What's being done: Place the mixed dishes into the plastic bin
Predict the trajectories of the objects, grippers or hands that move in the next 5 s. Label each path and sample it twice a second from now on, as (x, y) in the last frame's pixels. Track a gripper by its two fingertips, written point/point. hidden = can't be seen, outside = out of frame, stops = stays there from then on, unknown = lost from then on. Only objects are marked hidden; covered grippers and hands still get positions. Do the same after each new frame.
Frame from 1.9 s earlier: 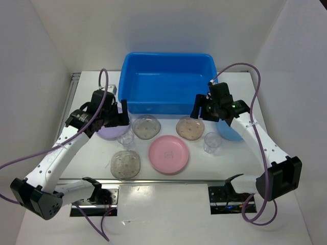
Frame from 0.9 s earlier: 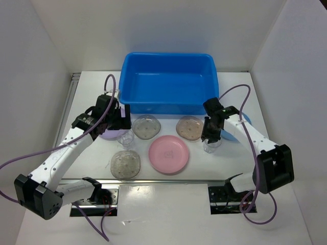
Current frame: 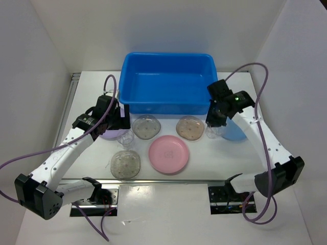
clear plastic cup: (215, 130) (203, 85) (199, 92) (201, 94) (201, 94) (201, 94) (201, 94) (201, 94) (201, 94) hidden (201, 94)
clear plastic cup: (126, 139) (126, 139) (126, 139) (126, 139) (126, 139) (134, 132) (148, 83) (143, 91) (139, 94) (135, 96) (134, 96)
robot's left gripper: (111, 123)/(129, 123) (108, 123)/(126, 122) (104, 126)/(122, 125) (107, 128)/(125, 127) (106, 127)/(122, 126) (118, 135)/(118, 135) (134, 117)/(134, 117) (144, 76)/(144, 76) (134, 92)/(134, 92) (126, 96)/(136, 97) (123, 86)/(138, 86)
robot's right gripper: (209, 125)/(209, 125) (197, 78)/(197, 78) (193, 90)/(193, 90) (195, 88)/(196, 88) (193, 80)/(198, 80) (209, 69)/(215, 70) (205, 80)/(210, 81) (203, 82)/(208, 83) (203, 94)/(208, 95) (203, 96)/(208, 96) (181, 116)/(187, 115)

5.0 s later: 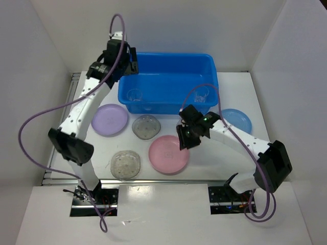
pink plate: (169, 154) (169, 154) (169, 154) (166, 160) (167, 158) (179, 110) (177, 82) (170, 79) (170, 88) stops
robot's left gripper: (118, 69)/(135, 67) (126, 89)/(142, 88) (129, 89)/(144, 89) (130, 90)/(145, 89) (131, 90)/(146, 89) (127, 89)/(143, 88) (109, 82)/(127, 80) (109, 86)/(127, 84) (109, 87)/(127, 85) (81, 103)/(86, 100) (87, 117)/(91, 115)
robot's right gripper: (181, 150)/(187, 149) (183, 167)/(189, 167) (181, 161)/(185, 162) (182, 167)/(186, 169) (184, 165)/(184, 165) (193, 126)/(193, 126) (198, 87)/(198, 87) (185, 79)/(185, 79) (184, 92)/(189, 93) (191, 70)/(198, 72) (203, 78)/(210, 80)

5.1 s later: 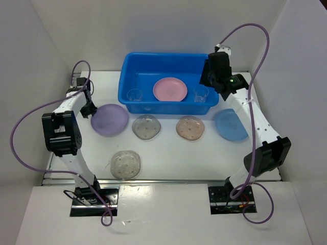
purple plate: (109, 119) (109, 119) (110, 116) (104, 101) (96, 85) (112, 45) (168, 83) (168, 83) (172, 89) stops
robot's left gripper: (87, 118)/(91, 116) (90, 123)/(94, 121) (92, 123)/(92, 123) (83, 114)/(83, 114) (76, 92)/(76, 92) (92, 45)/(92, 45) (152, 71)/(152, 71) (156, 73)/(156, 73) (153, 64)/(155, 63) (133, 73)/(139, 72) (132, 83)/(139, 81)
robot's right gripper: (203, 78)/(211, 80) (205, 78)/(213, 79) (206, 77)/(214, 78) (205, 77)/(213, 78) (205, 76)/(212, 78) (204, 77)/(211, 78) (207, 79)/(214, 81) (209, 81)/(216, 83) (234, 106)/(244, 110) (241, 120)/(250, 124) (248, 129)/(254, 132)

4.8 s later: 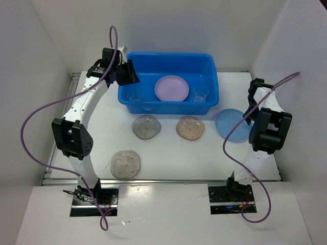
light blue plate: (233, 125) (234, 124) (236, 123) (236, 124) (234, 124) (233, 121) (236, 117) (245, 103) (241, 74) (195, 63) (166, 84)
robot's right gripper: (250, 125)/(258, 129) (248, 132)/(252, 133) (248, 134)/(251, 135) (253, 133)/(255, 134) (250, 131)/(253, 133) (247, 132)/(249, 134) (248, 129)/(248, 129) (261, 115)/(261, 115) (255, 74)/(255, 74) (194, 77)/(194, 77) (181, 83)/(181, 83)

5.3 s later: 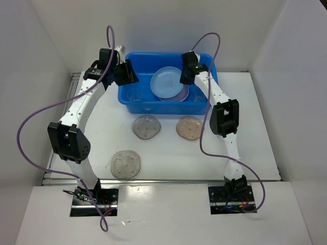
light blue plate: (167, 82) (172, 88) stops
translucent brown dish: (190, 128) (190, 128) (190, 128) (190, 128) (190, 128) (190, 128) (185, 127) (178, 119) (175, 89) (174, 81) (174, 88)
robot's left gripper: (132, 82)/(138, 80) (131, 82)/(138, 80) (129, 82)/(136, 81) (129, 83)/(136, 82) (132, 89)/(139, 87) (133, 89)/(139, 88) (133, 89)/(140, 88) (132, 89)/(140, 87) (125, 87)/(140, 84) stops
robot's right gripper: (184, 83)/(184, 83) (185, 79)/(192, 81) (205, 93)/(213, 96) (203, 138)/(210, 142) (199, 134)/(204, 138) (195, 139)/(199, 141) (198, 136)/(198, 136) (193, 128)/(193, 128) (191, 93)/(191, 93) (186, 83)/(186, 83) (183, 82)/(189, 84)

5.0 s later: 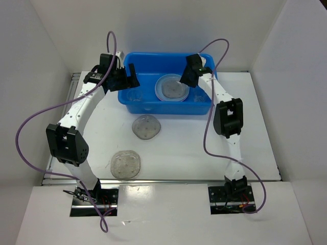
translucent gray dish: (146, 127) (146, 127) (146, 127) (146, 127) (144, 126) (140, 126) (140, 126) (140, 131) (157, 107) (175, 78) (174, 75)
robot's left gripper: (123, 88)/(139, 84) (120, 87)/(136, 84) (110, 92)/(126, 89) (109, 93)/(126, 90) (114, 98)/(130, 96) (114, 99)/(131, 97) (114, 99)/(130, 97) (114, 100)/(130, 98) (106, 97)/(123, 95) stops
robot's right gripper: (183, 82)/(188, 85) (184, 89)/(191, 91) (167, 127)/(174, 128) (158, 136)/(164, 138) (156, 132)/(161, 134) (155, 129)/(160, 131) (151, 129)/(154, 131) (153, 131)/(153, 131) (182, 93)/(182, 93) (189, 80)/(189, 80) (184, 81)/(187, 83)

